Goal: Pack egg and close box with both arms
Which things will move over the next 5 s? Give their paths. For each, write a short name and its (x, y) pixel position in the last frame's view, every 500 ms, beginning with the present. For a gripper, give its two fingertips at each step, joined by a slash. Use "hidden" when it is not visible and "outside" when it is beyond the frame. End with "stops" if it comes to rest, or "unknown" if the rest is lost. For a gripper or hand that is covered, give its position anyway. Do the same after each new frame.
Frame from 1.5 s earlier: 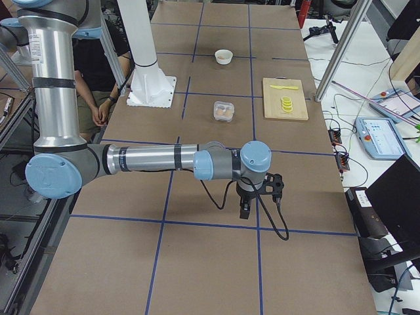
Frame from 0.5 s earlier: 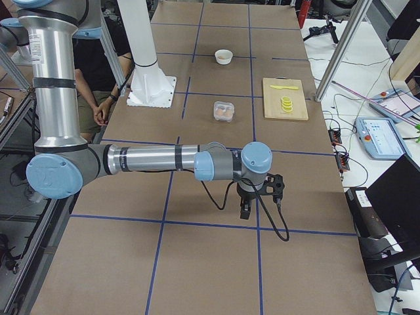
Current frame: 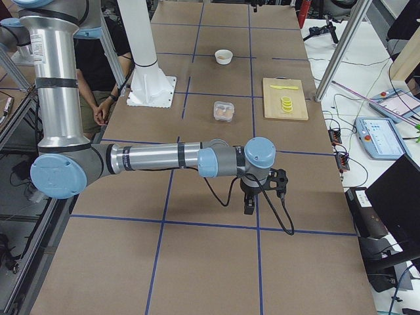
robot's left gripper: (259, 7)/(254, 13) (246, 29)/(245, 35) (231, 42)/(232, 48) (224, 49)/(224, 55) (224, 51)/(224, 56) (224, 52)/(224, 57) (223, 54)/(223, 59) stops

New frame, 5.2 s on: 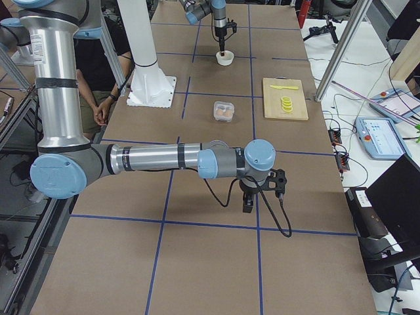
brown egg: (222, 56) (222, 70) (222, 84) (222, 94) (222, 101) (222, 108) (222, 108) hidden hidden hidden hidden
robot's left gripper: (224, 49)/(224, 54) (229, 47)/(230, 50) (222, 76)/(223, 77) (220, 99)/(221, 99) (221, 103)/(222, 104) (222, 101)/(223, 101) (228, 86)/(230, 87) (236, 58)/(236, 61) (248, 36)/(248, 40) (253, 27)/(251, 32) (253, 21)/(250, 27)
robot's right gripper: (247, 185)/(246, 208) (248, 184)/(246, 206) (248, 182)/(247, 204) (248, 181)/(247, 203) (247, 181)/(246, 203) (247, 179)/(246, 201) (248, 165)/(247, 187) (238, 137)/(235, 154) (224, 125)/(223, 129) (221, 106)/(221, 106) (227, 91)/(227, 92)

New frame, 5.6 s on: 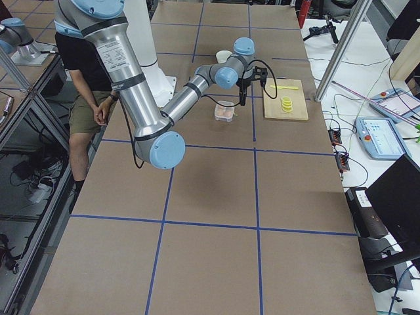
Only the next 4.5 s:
robot's left gripper: outside/(250, 7) outside outside outside stops
robot's right gripper: (243, 93)/(242, 106) (246, 133)/(249, 150) (241, 174)/(240, 195) (239, 197)/(238, 219) (236, 210)/(234, 233) (242, 199)/(240, 222) (242, 199)/(239, 222) (242, 202)/(238, 225) stops

